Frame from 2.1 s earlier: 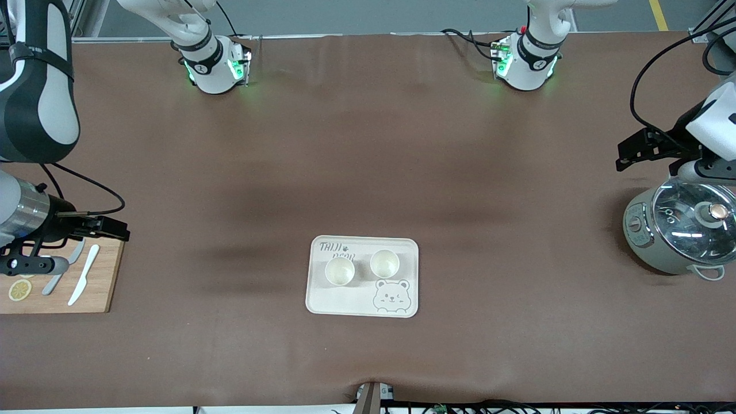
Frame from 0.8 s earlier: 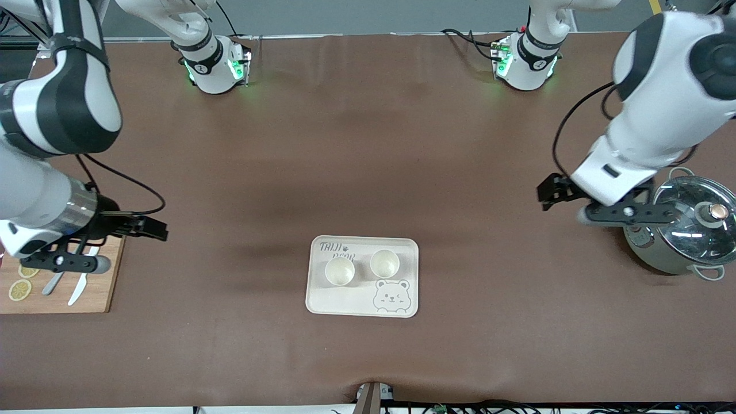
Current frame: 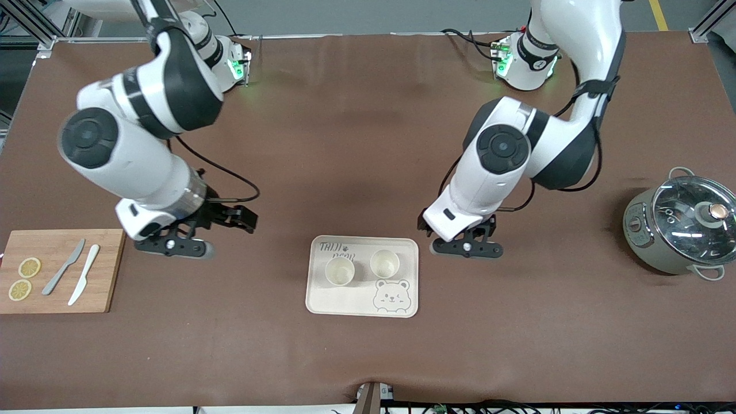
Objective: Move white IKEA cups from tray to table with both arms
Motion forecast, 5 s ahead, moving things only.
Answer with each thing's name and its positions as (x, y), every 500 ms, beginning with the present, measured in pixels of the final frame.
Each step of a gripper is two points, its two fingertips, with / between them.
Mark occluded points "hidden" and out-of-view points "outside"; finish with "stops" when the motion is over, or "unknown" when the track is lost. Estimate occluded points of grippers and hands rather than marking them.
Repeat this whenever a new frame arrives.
white cup: (385, 263) (385, 263) (385, 263) (385, 263) (385, 263) (385, 263) (385, 263) (391, 261) (418, 250) (483, 222) (516, 193)
robot's left gripper: (430, 232)/(469, 236) (408, 245)/(444, 250) (391, 254)/(425, 259) (385, 261)/(418, 266) (382, 267)/(414, 271) (388, 271)/(402, 273) (395, 272)/(396, 273) (398, 273)/(399, 273) (428, 258)/(429, 258) (497, 225)/(498, 225) (529, 197)/(530, 197)
robot's right gripper: (211, 225)/(250, 229) (264, 233)/(301, 241) (277, 230)/(311, 240) (279, 239)/(313, 250) (287, 246)/(320, 257) (293, 254)/(325, 265) (297, 258)/(328, 269) (305, 261)/(335, 270) stops

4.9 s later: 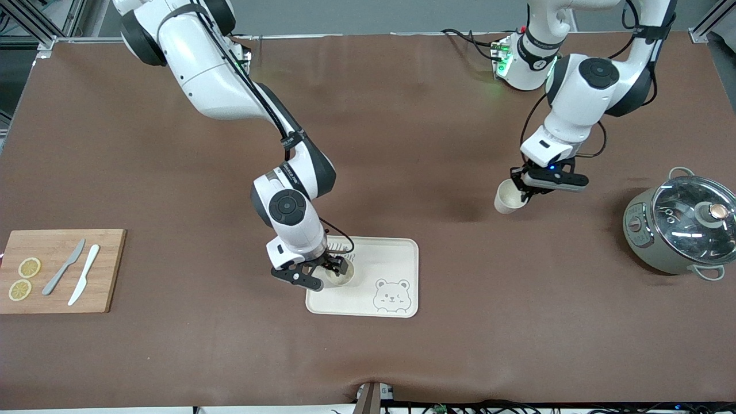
white cup: (339, 271) (339, 271) (339, 271) (338, 271) (335, 271) (333, 271) (331, 271) (319, 271) (308, 270) (283, 268) (252, 259)
white cup: (512, 195) (536, 183) (535, 181) (544, 187) stops
robot's left gripper: (524, 199)/(525, 200) (550, 187)/(551, 187) (546, 186)/(547, 186) (558, 193)/(558, 193) (558, 196)/(559, 196) (550, 193)/(570, 199) (548, 190)/(577, 200) (559, 198)/(589, 207) (563, 215)/(593, 224) (573, 227)/(605, 234) (598, 230)/(635, 234)
robot's right gripper: (308, 263)/(337, 272) (310, 264)/(339, 273) (310, 264)/(339, 273) (316, 267)/(333, 272) (321, 270)/(328, 272) (324, 271)/(325, 271) (323, 272)/(324, 272) (322, 275)/(323, 275) (300, 270)/(302, 270) (275, 267)/(276, 267) (242, 259)/(244, 259)

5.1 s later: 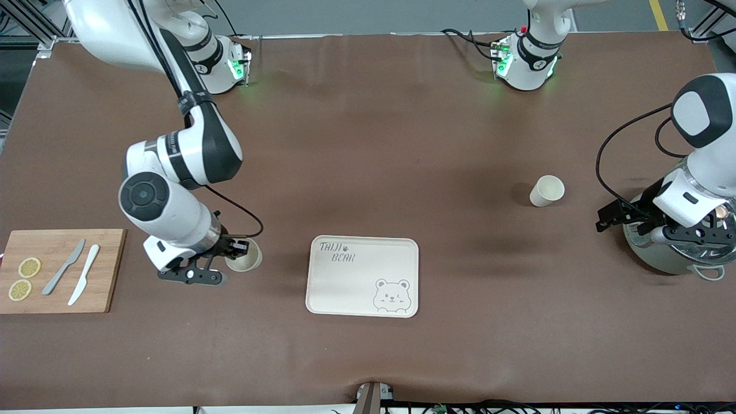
white cup: (243, 255) (214, 245) (189, 246) (178, 248) (185, 255) (191, 262) stops
robot's left gripper: (599, 229)/(637, 232) (577, 197)/(618, 199) (579, 179)/(626, 183) (581, 182)/(628, 185) (585, 187)/(633, 189) (593, 189)/(642, 190) (590, 178)/(638, 179) (588, 167)/(637, 172) stops
robot's right gripper: (233, 255)/(234, 256) (204, 248)/(205, 248) (178, 251)/(179, 251) (168, 255)/(169, 254) (175, 261)/(176, 261) (180, 267)/(181, 267) (182, 268)/(183, 268) (182, 269)/(184, 269) (175, 270)/(190, 268) (165, 270)/(197, 265) (162, 270)/(194, 265)

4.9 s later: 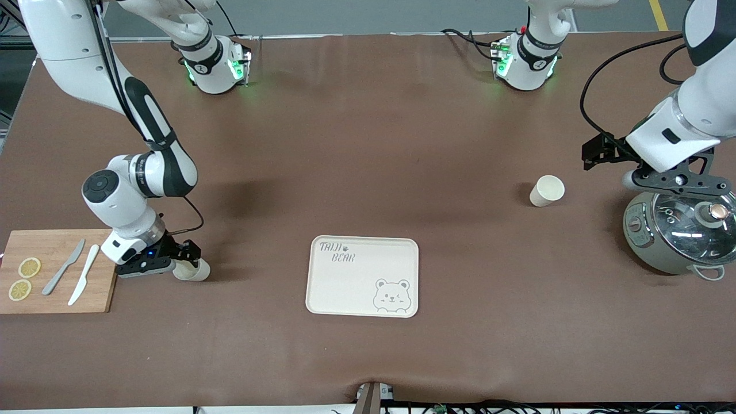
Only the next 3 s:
robot's right gripper: (163, 271)/(195, 265) (156, 267)/(188, 261) (138, 255)/(173, 249) (97, 236)/(135, 230) (36, 225)/(84, 219) outside/(45, 196) (12, 207)/(63, 209)

